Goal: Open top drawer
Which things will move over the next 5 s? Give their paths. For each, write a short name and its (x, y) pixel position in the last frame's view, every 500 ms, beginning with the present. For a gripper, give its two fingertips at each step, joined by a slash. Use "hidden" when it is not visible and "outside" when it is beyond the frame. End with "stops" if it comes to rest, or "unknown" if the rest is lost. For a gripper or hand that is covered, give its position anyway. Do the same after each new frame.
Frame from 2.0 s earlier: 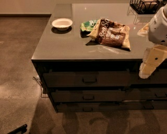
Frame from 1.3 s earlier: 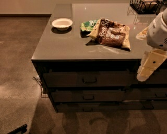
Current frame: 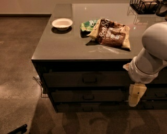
robot gripper with yellow fingers: (124, 67)/(132, 105) (122, 68)/(131, 106) (116, 70)/(125, 105) (112, 70)/(120, 102) (111, 70)/(117, 100) (111, 70)/(115, 99) (110, 69)/(113, 97) (110, 70)/(111, 93) (110, 73)/(110, 87) (110, 74)/(109, 83) (110, 75)/(109, 83)

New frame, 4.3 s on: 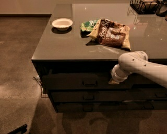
dark gray drawer with handle: (89, 79) (89, 79) (89, 79) (89, 80) (90, 81) (90, 82) (90, 82) (90, 83) (91, 88) (91, 89) (91, 90)
robot gripper with yellow fingers: (110, 74)/(109, 83) (110, 75)/(109, 83) (110, 75)/(109, 83) (110, 74)/(110, 85) (110, 71)/(111, 92) (110, 70)/(112, 96) (110, 70)/(113, 98) (112, 81)/(112, 96) (114, 90)/(114, 99) (114, 92)/(115, 101) (115, 94)/(115, 103)

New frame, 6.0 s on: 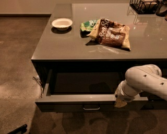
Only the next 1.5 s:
robot gripper with yellow fingers: (115, 96)/(115, 106) (115, 96)/(115, 106) (114, 89)/(116, 113) (117, 84)/(119, 115)

